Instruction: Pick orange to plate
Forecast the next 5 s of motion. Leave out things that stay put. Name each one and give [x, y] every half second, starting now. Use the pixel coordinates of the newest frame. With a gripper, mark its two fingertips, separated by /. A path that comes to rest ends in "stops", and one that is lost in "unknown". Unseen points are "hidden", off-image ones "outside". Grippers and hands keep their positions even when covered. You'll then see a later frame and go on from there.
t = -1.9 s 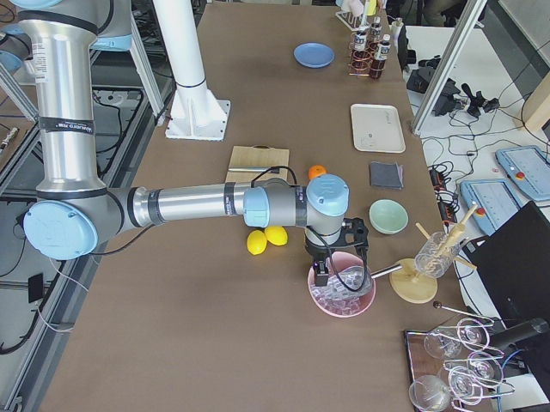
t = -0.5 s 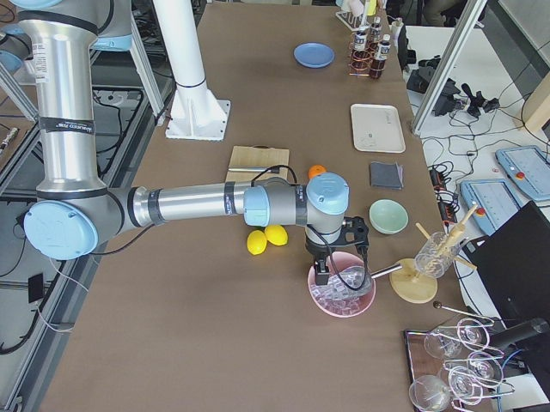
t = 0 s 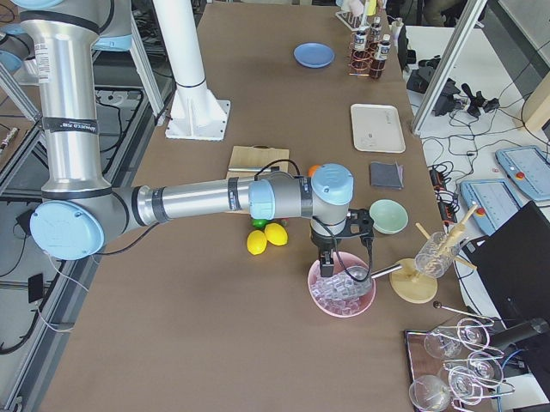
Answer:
blue plate: [314, 55] [314, 55] [314, 55] [314, 55] [314, 55] [314, 55] [314, 54] [314, 54] [319, 47] [317, 59] [308, 82]
robot's left gripper: outside/[318, 0] [323, 3]/[319, 10] [318, 23]/[316, 28] [313, 37]/[311, 42] [310, 42]/[308, 47] [309, 45]/[308, 48] [308, 47]/[308, 48] [310, 47]/[310, 47] [316, 39]/[316, 39] [313, 49]/[314, 49] [304, 71]/[305, 71]
robot's right gripper: [321, 243]/[324, 273] [333, 223]/[336, 250] [341, 205]/[344, 230] [345, 191]/[347, 216] [347, 187]/[348, 211] [346, 186]/[348, 210] [346, 186]/[347, 210] [346, 186]/[347, 210] [345, 182]/[347, 205] [345, 167]/[345, 188] [340, 158]/[341, 178]

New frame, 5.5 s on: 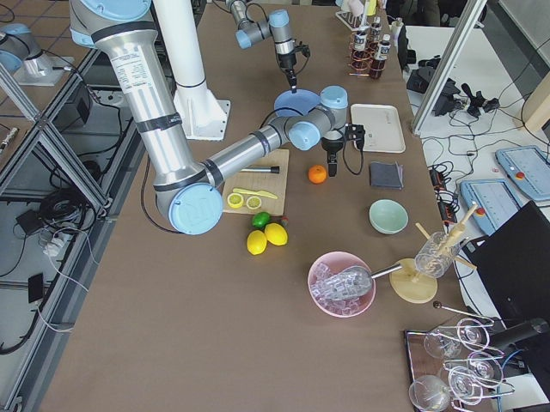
blue plate: [297, 105] [297, 117] [298, 120] stops
orange: [317, 174] [317, 174] [317, 174] [317, 174] [317, 174] [320, 168] [324, 158] [323, 145] [316, 131] [310, 124] [305, 123]
robot's left gripper: [293, 93]/[293, 93] [291, 104]/[291, 105] [291, 100]/[293, 104] [296, 92]/[299, 98] [298, 90]/[301, 97] [298, 90]/[302, 97] [301, 88]/[305, 94] [315, 73]/[316, 81] [324, 53]/[326, 61] [325, 39]/[324, 47] [326, 29]/[324, 38]
robot's right gripper: [332, 156]/[332, 175] [326, 157]/[326, 175] [323, 158]/[323, 175] [324, 158]/[324, 175] [320, 162]/[321, 178] [320, 166]/[320, 182] [323, 160]/[324, 173] [329, 137]/[329, 150] [321, 122]/[321, 135] [306, 116]/[307, 127] [300, 114]/[302, 125]

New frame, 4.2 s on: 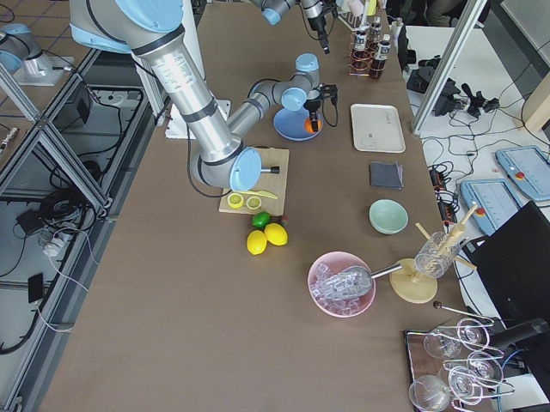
orange: [313, 124] [308, 124] [302, 123] [297, 122] stops
robot's left gripper: [325, 46]/[326, 55] [326, 33]/[324, 42] [326, 26]/[324, 35] [326, 22]/[324, 31] [324, 0]/[320, 10] outside outside outside stops
robot's right gripper: [314, 119]/[315, 131] [301, 114]/[303, 125] [299, 115]/[301, 126] [300, 116]/[301, 129] [306, 104]/[306, 118] [326, 107]/[326, 124] [341, 158]/[346, 180] [331, 226]/[339, 254] [317, 259]/[322, 291] stops

